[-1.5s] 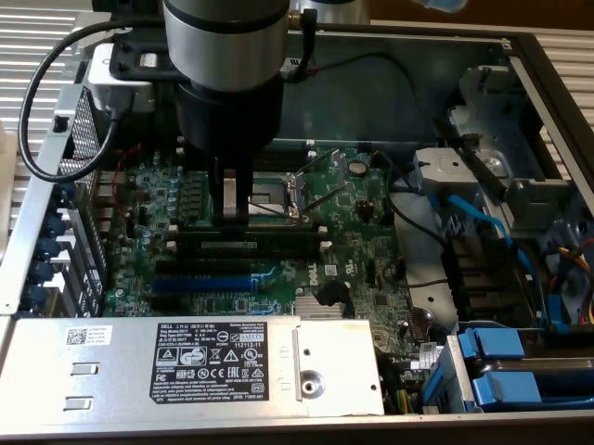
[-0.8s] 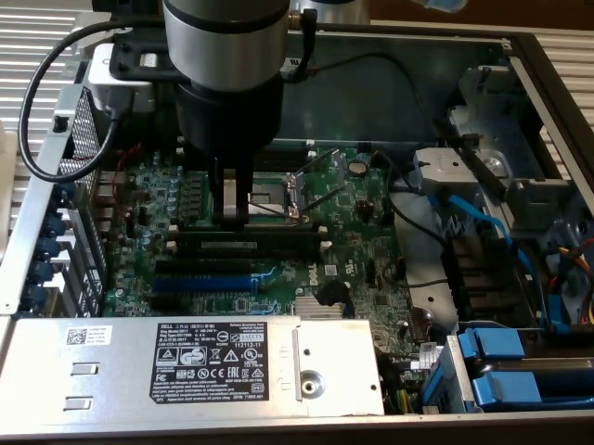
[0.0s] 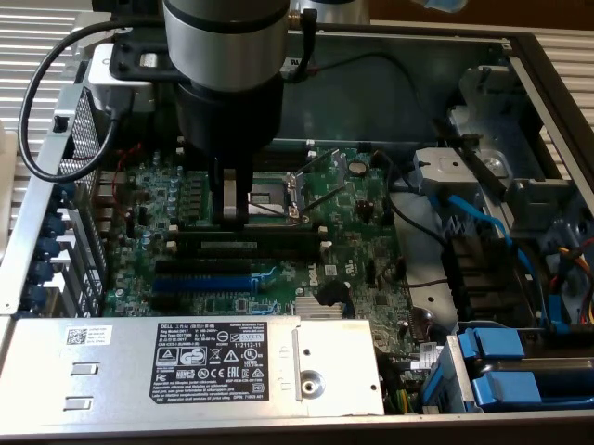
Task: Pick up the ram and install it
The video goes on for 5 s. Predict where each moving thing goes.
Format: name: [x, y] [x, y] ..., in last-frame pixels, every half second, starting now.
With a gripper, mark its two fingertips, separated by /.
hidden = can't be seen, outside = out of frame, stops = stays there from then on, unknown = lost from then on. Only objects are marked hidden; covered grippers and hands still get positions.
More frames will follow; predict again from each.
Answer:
gripper: [234, 225]/[234, 226] [234, 225]/[234, 226] [233, 225]/[233, 226] [231, 225]/[231, 226] [228, 225]/[228, 226] [223, 225]/[223, 226] [221, 225]/[221, 226] [221, 225]/[221, 226] [227, 226]/[227, 226] [232, 226]/[232, 227] [232, 227]/[232, 227]

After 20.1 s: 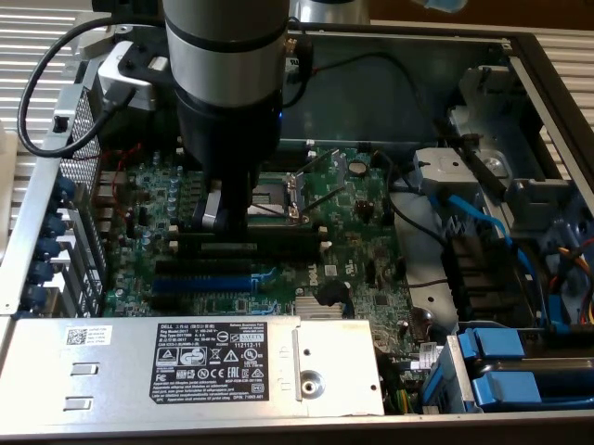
gripper: [236, 236]/[236, 236] [236, 236]/[236, 236] [236, 236]/[236, 236] [236, 236]/[236, 236] [236, 236]/[236, 237] [236, 236]/[236, 237] [236, 236]/[236, 237] [236, 236]/[236, 236] [236, 227]/[235, 228] [236, 217]/[235, 218] [236, 214]/[236, 214]

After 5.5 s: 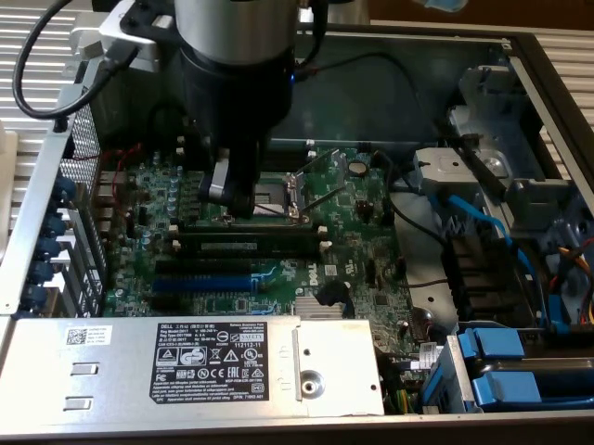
gripper: [242, 212]/[242, 213] [249, 211]/[249, 212] [250, 211]/[249, 211] [250, 211]/[249, 211] [253, 211]/[253, 211] [254, 211]/[254, 211] stops

